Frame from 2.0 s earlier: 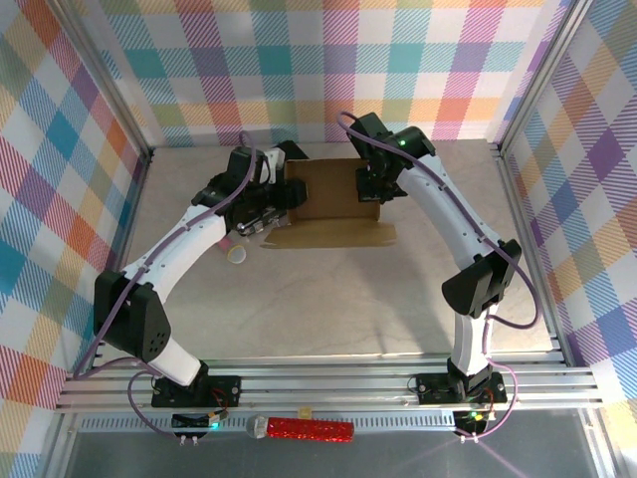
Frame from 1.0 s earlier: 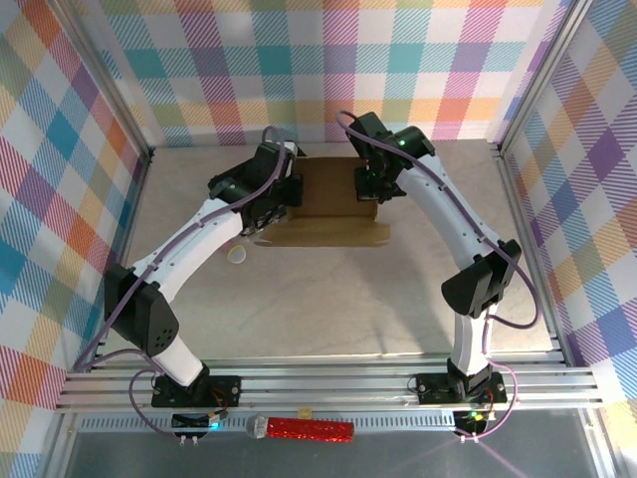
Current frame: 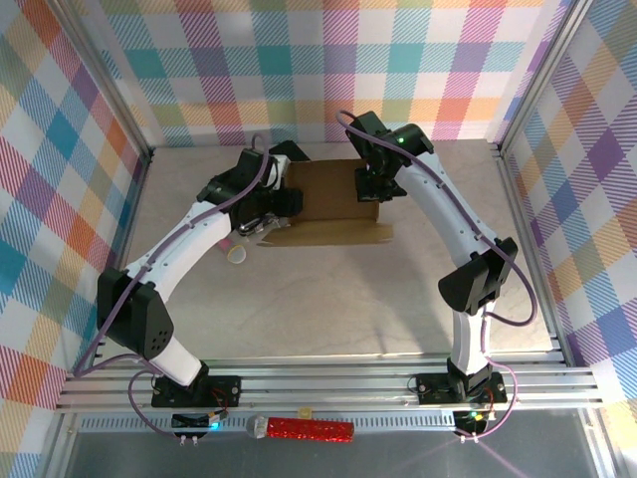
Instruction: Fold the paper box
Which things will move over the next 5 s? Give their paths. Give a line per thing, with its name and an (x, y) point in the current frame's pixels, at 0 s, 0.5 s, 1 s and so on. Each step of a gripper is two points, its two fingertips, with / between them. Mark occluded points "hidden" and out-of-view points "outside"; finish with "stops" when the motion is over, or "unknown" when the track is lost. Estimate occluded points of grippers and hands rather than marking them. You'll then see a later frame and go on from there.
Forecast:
brown cardboard box: (329, 203) (325, 202) (321, 202) stops
robot's left gripper: (281, 200)/(298, 201) (288, 193)/(288, 193) (268, 192)/(286, 193) (263, 173)/(286, 171) (267, 176)/(288, 174) (276, 180)/(289, 181) (280, 176)/(280, 176) (275, 173)/(283, 175) (273, 170)/(300, 173) (278, 175)/(298, 177) (285, 177)/(286, 177)

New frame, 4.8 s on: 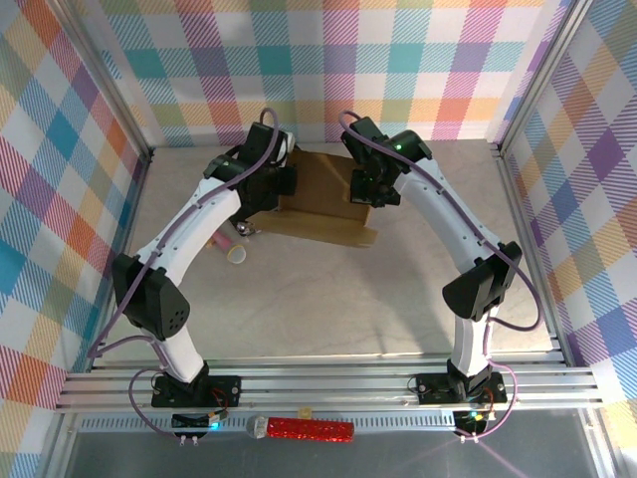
brown cardboard box: (320, 198) (321, 197) (321, 195) (343, 206) (361, 227) (366, 242) (367, 246) (359, 249) (344, 254) (327, 252) (330, 253)
robot's left gripper: (284, 178)/(288, 179) (284, 171)/(285, 172) (273, 169)/(287, 173) (275, 158)/(305, 156) (271, 183)/(290, 175) (306, 212)/(330, 210) (326, 216)/(355, 222) (326, 225)/(340, 232) (329, 219)/(329, 219) (309, 219)/(309, 219) (309, 216)/(309, 216)
robot's right gripper: (370, 199)/(372, 199) (369, 197)/(371, 197) (369, 197)/(370, 197) (378, 211)/(379, 211) (391, 280)/(391, 281) (370, 270)/(375, 285) (388, 214)/(401, 237) (393, 206)/(409, 221) (395, 199)/(411, 212) (375, 225)/(389, 217) (364, 212)/(371, 199)

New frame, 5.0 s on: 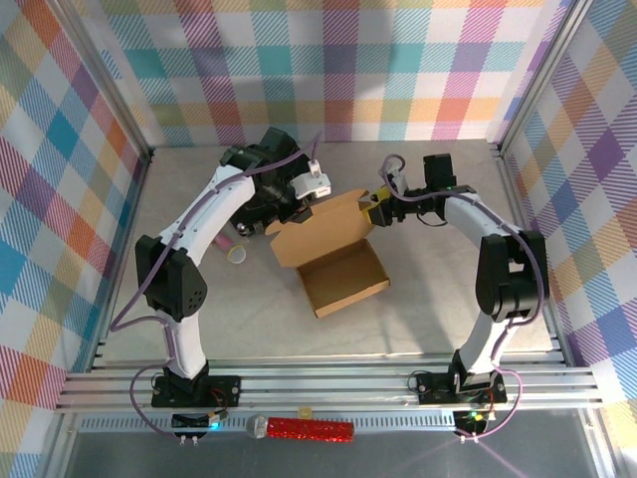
brown cardboard box: (330, 253) (333, 253) (335, 253) (335, 253) (334, 252) (339, 247) (339, 248) (340, 249) (341, 243) (339, 240) (337, 236)
robot's left gripper: (309, 217)/(309, 217) (310, 216)/(310, 216) (311, 214)/(311, 214) (308, 211)/(308, 211) (294, 186)/(305, 192) (249, 237)/(263, 230) (267, 261)/(286, 255) (285, 257)/(300, 252) (295, 247)/(295, 247) (294, 233)/(294, 233) (296, 222)/(296, 222)
robot's right gripper: (364, 212)/(372, 199) (359, 209)/(363, 201) (363, 215)/(365, 209) (359, 212)/(359, 212) (356, 218)/(356, 218) (365, 211)/(365, 210) (364, 212)/(364, 212) (364, 214)/(364, 213) (366, 210)/(366, 210) (364, 207)/(364, 207) (370, 207)/(371, 207)

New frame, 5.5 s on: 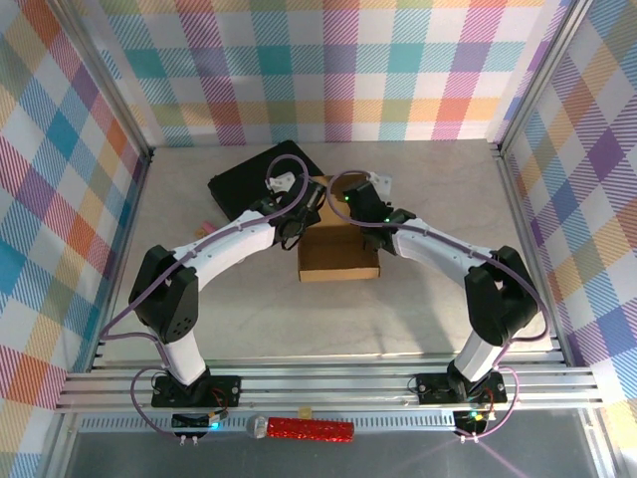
brown cardboard box: (338, 229) (337, 222) (342, 216) (352, 226) (353, 233) (354, 238) (355, 239) (359, 237) (359, 235) (357, 236) (353, 240)
robot's left gripper: (300, 212)/(300, 212) (296, 213)/(296, 213) (307, 213)/(307, 213) (311, 220)/(311, 220) (314, 217)/(314, 217) (315, 217)/(315, 217) (318, 216)/(318, 216) (320, 215)/(320, 215) stops
robot's right gripper: (363, 205)/(376, 207) (403, 147)/(431, 164) (396, 134)/(405, 150) (375, 163)/(382, 178) (381, 175)/(390, 194) (380, 190)/(390, 210) (397, 188)/(409, 217) (403, 186)/(412, 214) (409, 184)/(417, 210) (392, 201)/(400, 226) (388, 205)/(393, 230)

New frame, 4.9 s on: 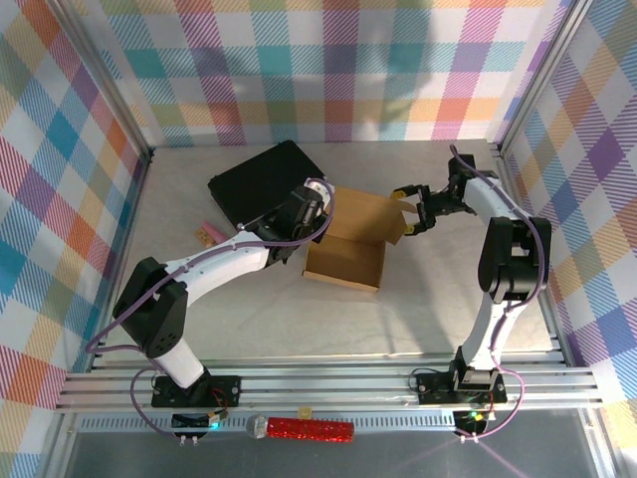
brown cardboard box: (353, 238) (350, 248) (357, 241) (363, 233) (365, 228) (361, 224) (355, 221) (346, 221) (342, 227) (340, 232) (338, 235)
robot's left gripper: (319, 211)/(319, 211) (320, 213)/(320, 213) (323, 211)/(323, 211) (325, 212)/(325, 212) (324, 211)/(324, 211) (316, 208)/(316, 208) (313, 203)/(313, 203) (309, 199)/(309, 199) (304, 209)/(304, 209) (304, 216)/(304, 216) (303, 221)/(303, 221)
robot's right gripper: (389, 202)/(395, 227) (380, 211)/(385, 235) (391, 211)/(398, 237) (414, 172)/(434, 188) (426, 198)/(433, 208) (409, 196)/(424, 194) (389, 196)/(394, 194) (383, 203)/(383, 203) (378, 210)/(378, 210) (376, 215)/(376, 215) (374, 218)/(374, 218)

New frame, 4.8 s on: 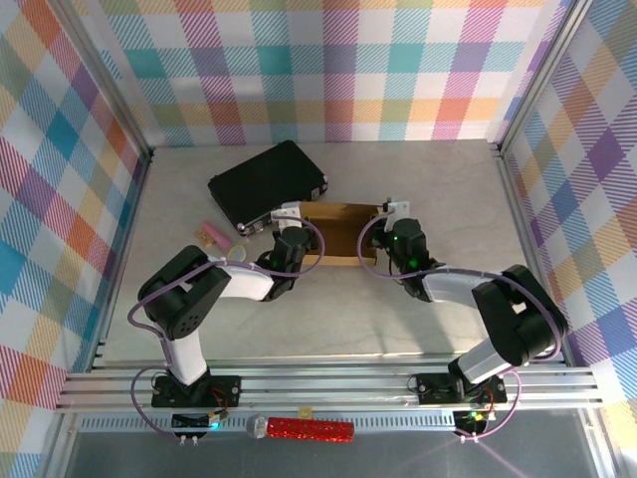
brown cardboard box: (338, 234) (338, 236) (338, 237) (346, 234) (353, 231) (358, 231) (358, 234) (355, 235) stops
robot's left gripper: (303, 218)/(303, 218) (303, 223)/(303, 223) (304, 223)/(304, 223) (308, 229)/(308, 229) (318, 250)/(318, 250) (322, 247)/(322, 247) (322, 247)/(322, 247) (322, 246)/(322, 246) (312, 256)/(326, 259) (289, 229)/(304, 222) (314, 248)/(327, 240)
robot's right gripper: (374, 216)/(374, 216) (373, 214)/(374, 214) (373, 219)/(373, 219) (372, 239)/(377, 239) (378, 263)/(391, 265) (378, 247)/(401, 259) (370, 236)/(378, 251) (372, 235)/(372, 236) (374, 241)/(374, 241) stops

